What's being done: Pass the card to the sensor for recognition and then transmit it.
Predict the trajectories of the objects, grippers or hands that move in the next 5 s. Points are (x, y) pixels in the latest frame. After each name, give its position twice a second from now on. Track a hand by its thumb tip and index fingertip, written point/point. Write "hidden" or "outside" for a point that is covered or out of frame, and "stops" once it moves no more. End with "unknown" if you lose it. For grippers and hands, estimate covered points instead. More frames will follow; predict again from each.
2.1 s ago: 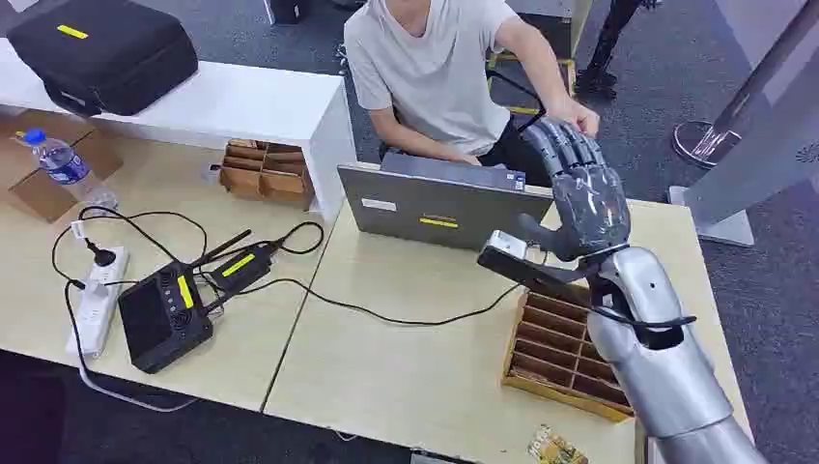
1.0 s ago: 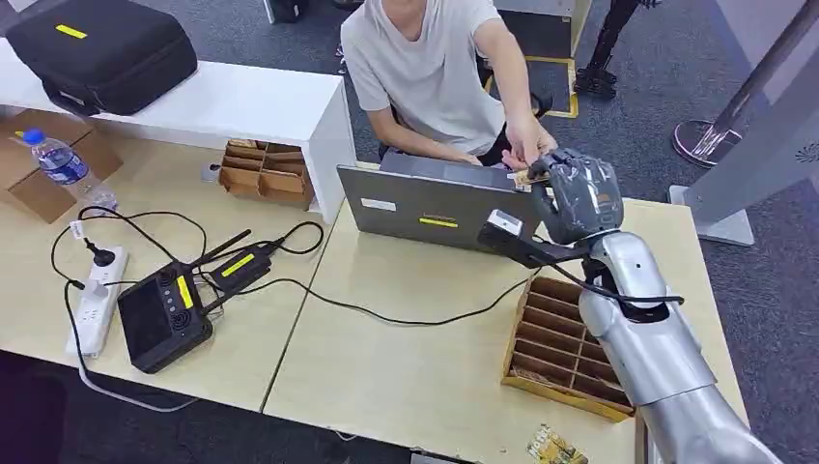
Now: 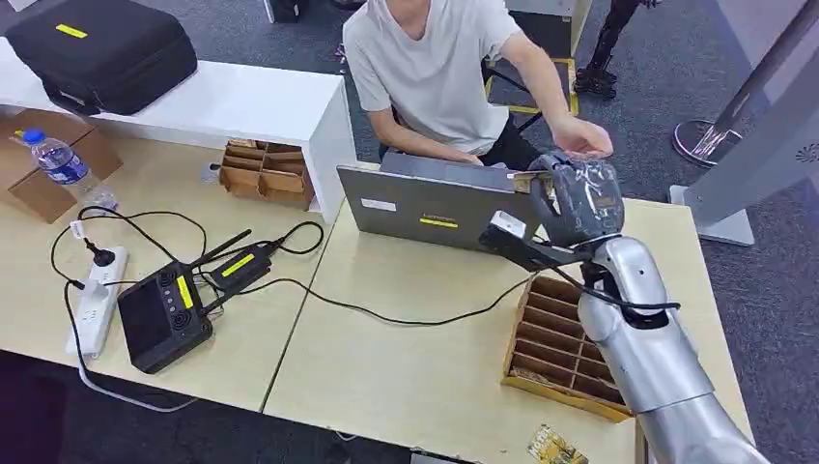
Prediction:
beige printed card: (525, 176) (610, 211) (687, 258) (750, 323) (763, 383) (711, 413) (677, 423) (682, 424) (697, 424) (713, 411) (728, 296)
grey card reader: (677, 438) (677, 438) (677, 438) (677, 438) (677, 438) (677, 438) (677, 438) (673, 435) (682, 433) (698, 431) (701, 428)
robot hand: (535, 182)/(534, 167) (617, 216)/(614, 203) (693, 262)/(692, 252) (759, 329)/(769, 320) (774, 390)/(777, 381) (718, 422)/(712, 410) (685, 431)/(679, 418) (691, 436)/(685, 423) (707, 442)/(698, 430) (727, 430)/(717, 418) (745, 303)/(746, 290)
human hand on the left: (479, 158)/(485, 167) (479, 157)/(485, 166) (481, 156)/(490, 166) (489, 156)/(503, 166) (490, 156)/(506, 165) (488, 155)/(503, 165) stops
human hand on the right: (575, 153)/(595, 156) (527, 161)/(540, 166) (503, 164)/(511, 171) (511, 161)/(521, 171) (515, 159)/(527, 173) (521, 161)/(533, 178) stops

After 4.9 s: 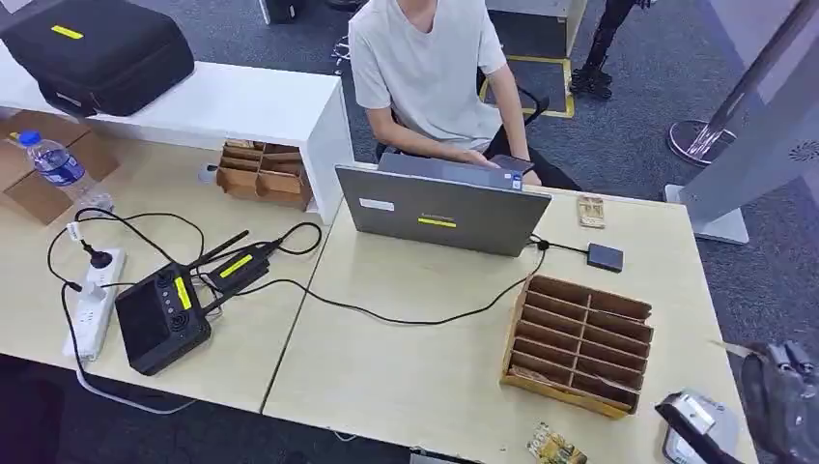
beige printed card: (736, 350) (699, 78) (582, 137) (464, 196) (386, 254) (366, 311) stops
robot hand: (751, 359)/(754, 347) (720, 81)/(717, 63) (602, 110)/(593, 70) (483, 139)/(470, 77) (414, 159)/(395, 85) (418, 167)/(394, 95) (537, 145)/(525, 52) (605, 167)/(599, 70) (633, 266)/(623, 189) (639, 369)/(620, 300) (635, 399)/(611, 324)
human hand on the left: (485, 156)/(499, 167) (482, 156)/(494, 167) outside outside outside outside (481, 156)/(491, 165) (497, 152)/(505, 162) (477, 139)/(473, 152) (441, 150)/(441, 166) (435, 155)/(436, 171)
human hand on the right: (518, 163)/(530, 178) (541, 173)/(554, 181) (509, 146)/(521, 155) (477, 119)/(488, 128) (460, 106)/(471, 116) (466, 115)/(479, 126) (508, 139)/(522, 149) (515, 152)/(529, 165) (519, 164)/(531, 180) stops

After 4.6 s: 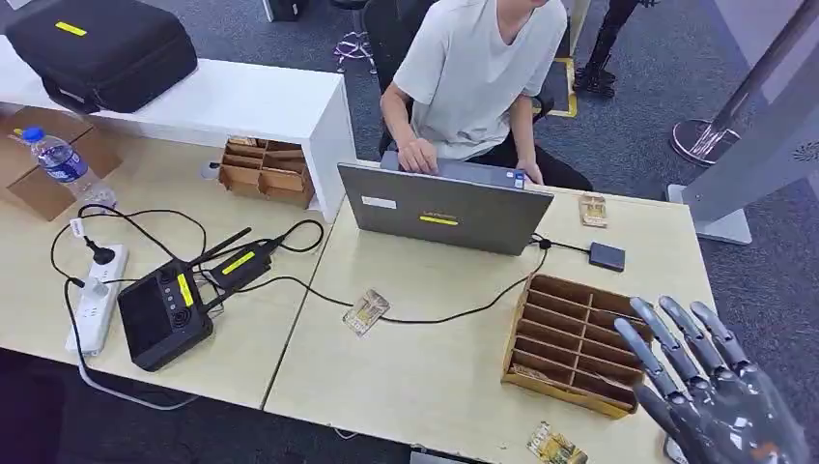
robot hand: (639, 390)/(618, 322) (634, 401)/(609, 324) (630, 413)/(600, 327) (616, 408)/(590, 323) (604, 415)/(577, 329) (614, 423)/(595, 338) (625, 430)/(614, 346) (632, 430)/(627, 354) (636, 419)/(635, 360) (640, 407)/(642, 365) (637, 405)/(639, 367)
human hand on the right: (518, 167)/(530, 183) (515, 165)/(529, 182) (512, 163)/(527, 181) (498, 158)/(520, 170) stops

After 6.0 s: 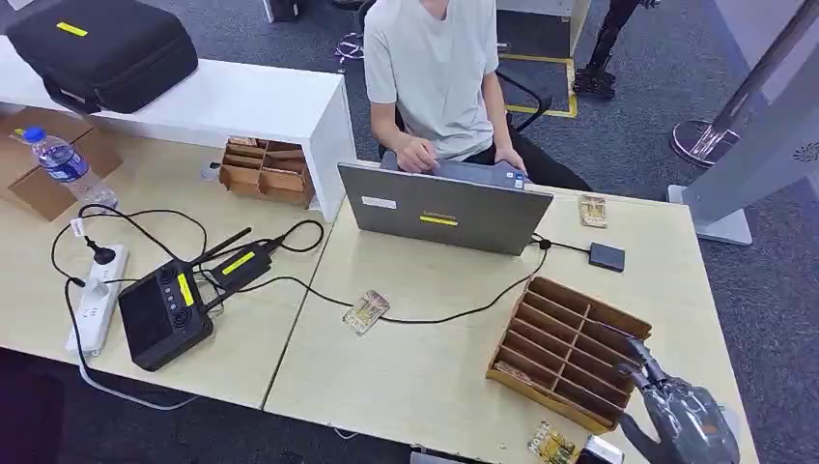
robot hand: (622, 415)/(618, 365) (614, 427)/(610, 357) (607, 438)/(601, 349) (577, 431)/(587, 345) (562, 438)/(576, 354) (579, 438)/(596, 353) (595, 437)/(615, 353) (608, 436)/(632, 354) (622, 409)/(622, 391) stops

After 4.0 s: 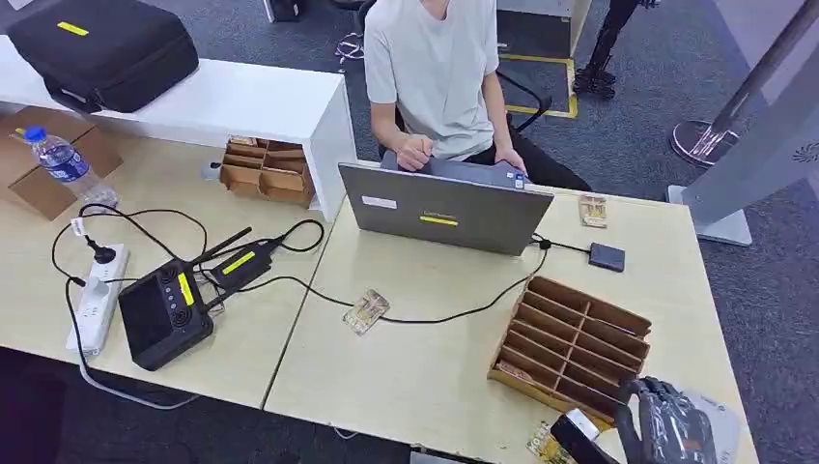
robot hand: (622, 409)/(622, 391) (622, 408)/(623, 391) (623, 408)/(625, 391) (619, 412)/(629, 377) (611, 418)/(636, 351) (609, 419)/(639, 342) (608, 419)/(639, 342) (586, 423)/(613, 343) (552, 427)/(574, 344) (547, 424)/(569, 342) (541, 421)/(564, 340)

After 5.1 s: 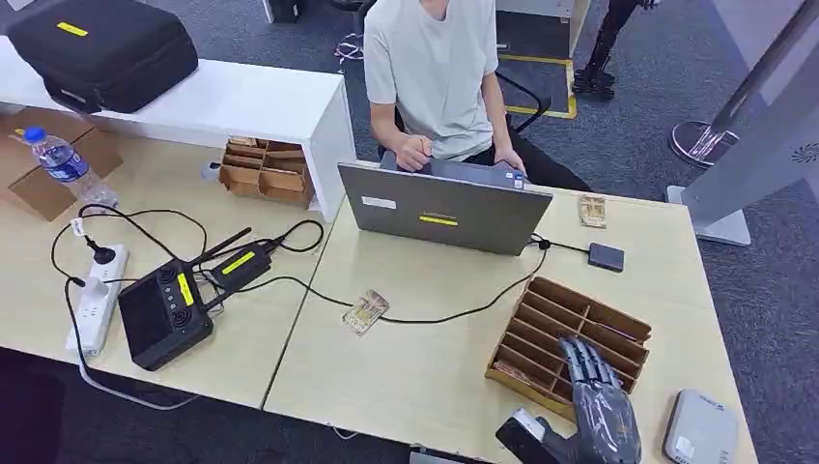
cardboard divider box: (568, 354) (568, 354) (568, 354) (568, 354) (568, 354) (568, 354) (568, 354) (570, 362) (571, 369) stops
beige printed card: (599, 381) hidden hidden (599, 381) (599, 381) (599, 381) (599, 381) (602, 391) (607, 402) stops
robot hand: (540, 420)/(563, 340) (544, 417)/(565, 337) (537, 414)/(556, 333) (516, 410)/(533, 328) (510, 408)/(526, 326) (502, 405)/(516, 324) (493, 402)/(505, 321) (499, 376)/(498, 349) (498, 367)/(493, 355) stops

